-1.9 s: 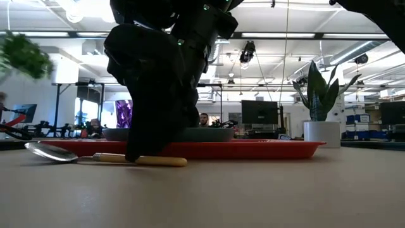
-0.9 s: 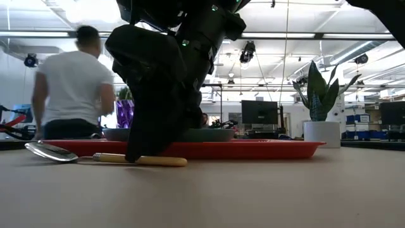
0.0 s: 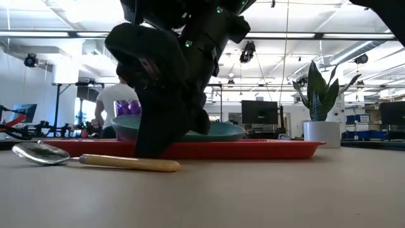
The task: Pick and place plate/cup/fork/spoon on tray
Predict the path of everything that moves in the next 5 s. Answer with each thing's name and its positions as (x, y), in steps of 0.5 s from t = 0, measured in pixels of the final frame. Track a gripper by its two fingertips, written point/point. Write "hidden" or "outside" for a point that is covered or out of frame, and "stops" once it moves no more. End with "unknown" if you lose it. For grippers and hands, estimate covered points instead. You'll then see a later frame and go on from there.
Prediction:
metal spoon with wooden handle: (95, 159) (97, 160) (97, 160) (97, 160) (97, 160) (98, 160) (96, 160) (89, 161) (85, 162) (84, 162) (94, 163)
robot's left gripper: outside outside outside outside outside outside outside outside outside (67, 70)/(67, 70) outside
robot's right gripper: outside (146, 199)/(147, 199) (151, 158)/(153, 158) (137, 132)/(143, 135) (115, 142)/(132, 148) (127, 175)/(143, 176) (139, 202)/(153, 200) (154, 225)/(154, 225) (145, 179)/(145, 180) outside outside

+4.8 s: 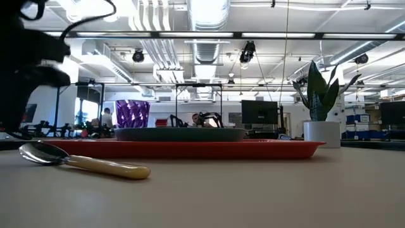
metal spoon with wooden handle: (84, 162) (108, 165) (132, 167) (162, 173) (181, 177) (181, 177) (181, 177) (181, 177) (181, 177) (167, 178) (132, 180)
robot's left gripper: (13, 123)/(13, 123) (0, 158)/(0, 158) (60, 157)/(60, 157) (106, 152)/(106, 152) (100, 61)/(100, 61) outside outside stops
robot's right gripper: outside outside outside outside outside outside (129, 2)/(131, 4) (164, 54)/(198, 77) (128, 109)/(169, 129) (134, 130)/(178, 147) (160, 155)/(198, 165)

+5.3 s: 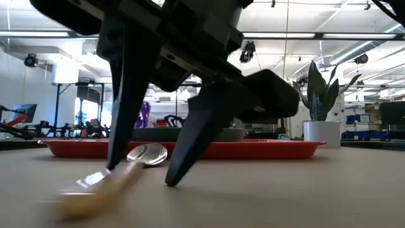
metal spoon with wooden handle: (111, 182) (76, 176) (76, 176) (76, 176) (76, 176) (76, 176) (76, 176) (76, 176) (76, 176) (76, 176) (109, 175)
robot's left gripper: outside outside (55, 28)/(55, 28) (59, 75)/(59, 75) (73, 93)/(73, 93) (71, 136)/(71, 136) (76, 161)/(76, 161) (86, 178)/(86, 178) (83, 165)/(83, 165) (94, 186)/(94, 186) (130, 123)/(130, 123)
robot's right gripper: (117, 168)/(161, 182) (111, 169)/(155, 183) (76, 46)/(89, 56) outside outside outside outside stops

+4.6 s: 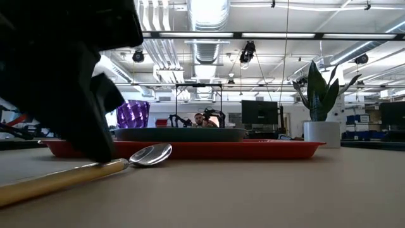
metal spoon with wooden handle: (76, 176) (117, 175) (159, 174) (200, 173) (206, 171) stops
robot's left gripper: (89, 206)/(89, 206) (127, 121)/(127, 121) (76, 169)/(76, 169) (138, 147)/(138, 147) (154, 70)/(154, 70) outside outside outside outside stops
robot's right gripper: outside outside outside outside outside outside (219, 14)/(226, 25) (204, 41)/(222, 56) (173, 116)/(200, 122) (168, 147)/(195, 149) (152, 168)/(181, 168)

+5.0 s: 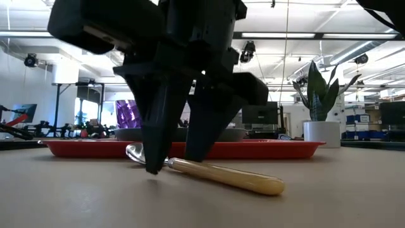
metal spoon with wooden handle: (205, 171) (204, 171) (194, 164) (167, 119) (217, 41) (239, 45) (261, 50) (270, 97) (259, 124) (257, 135) (259, 140)
robot's right gripper: (152, 168)/(181, 168) (158, 182)/(180, 180) (180, 223)/(184, 222) (128, 94)/(132, 95) (206, 48)/(208, 48) (211, 59)/(214, 59) (252, 47)/(254, 47) (259, 104)/(262, 105) (251, 127)/(254, 128) (251, 141)/(253, 142) (250, 149)/(252, 150)

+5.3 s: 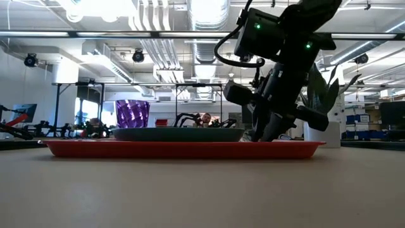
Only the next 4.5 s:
robot's right gripper: (248, 148)/(252, 149) (244, 142)/(249, 144) (247, 98)/(252, 100) (252, 127)/(253, 127) (246, 142)/(246, 142) (242, 141)/(242, 141) (242, 142)/(242, 142) (242, 155)/(242, 155) (231, 125)/(232, 125) (203, 37)/(203, 37)

